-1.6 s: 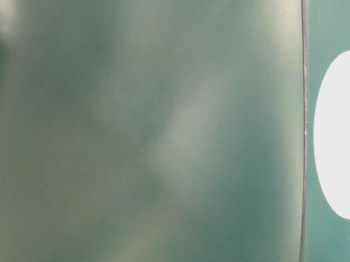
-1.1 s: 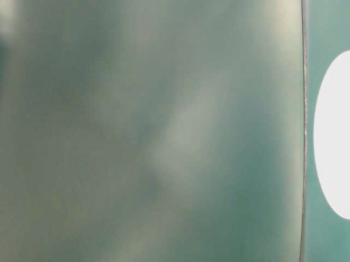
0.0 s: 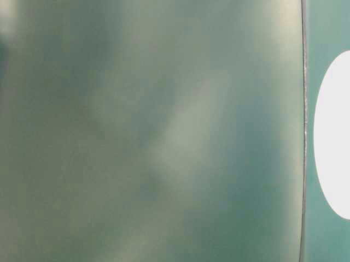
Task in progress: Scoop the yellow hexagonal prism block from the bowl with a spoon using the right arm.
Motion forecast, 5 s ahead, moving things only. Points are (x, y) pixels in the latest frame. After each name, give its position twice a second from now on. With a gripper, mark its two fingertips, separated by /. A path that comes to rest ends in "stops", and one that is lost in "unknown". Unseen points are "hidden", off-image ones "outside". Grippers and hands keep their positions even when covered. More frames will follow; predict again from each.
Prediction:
red plastic spoon: hidden hidden hidden (329, 24) (317, 37) (302, 53) (309, 73) (315, 70) (322, 66) (327, 65) (333, 74)
robot's right gripper: outside outside outside outside outside (261, 5)/(259, 20) (270, 45)/(269, 55) (283, 61)/(285, 66) (303, 53)/(302, 56) (309, 55)/(307, 59) (327, 64)/(323, 67)

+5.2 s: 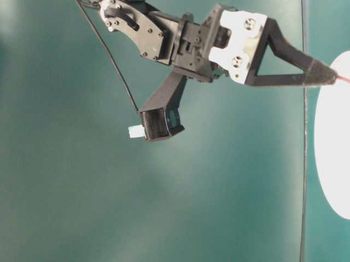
red plastic spoon: (335, 77) (333, 98) (341, 78) (337, 93) (320, 102) (306, 88) (317, 69) (317, 70) (318, 66) (322, 63) (327, 73)
robot's right gripper: (333, 77)/(328, 79) (328, 113)/(321, 110) outside/(341, 109) outside/(342, 112) (302, 112)/(295, 110) (282, 61)/(279, 67) (293, 57)/(291, 61) (303, 57)/(299, 59) (314, 59)/(308, 60) (329, 57)/(321, 58) (341, 79)/(331, 78)

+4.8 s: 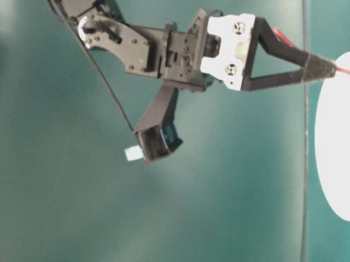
red plastic spoon: (326, 65) (327, 84) (330, 97) (340, 83) (327, 91) (312, 88) (314, 57) (310, 63) (311, 58) (315, 54) (320, 55)
robot's right gripper: (333, 68)/(325, 68) (343, 97)/(333, 94) (340, 121)/(329, 116) outside/(344, 116) (327, 121)/(317, 116) (290, 79)/(284, 80) (293, 52)/(287, 54) (288, 55)/(283, 57) (306, 54)/(299, 56) (322, 54)/(312, 56) (336, 69)/(324, 70)

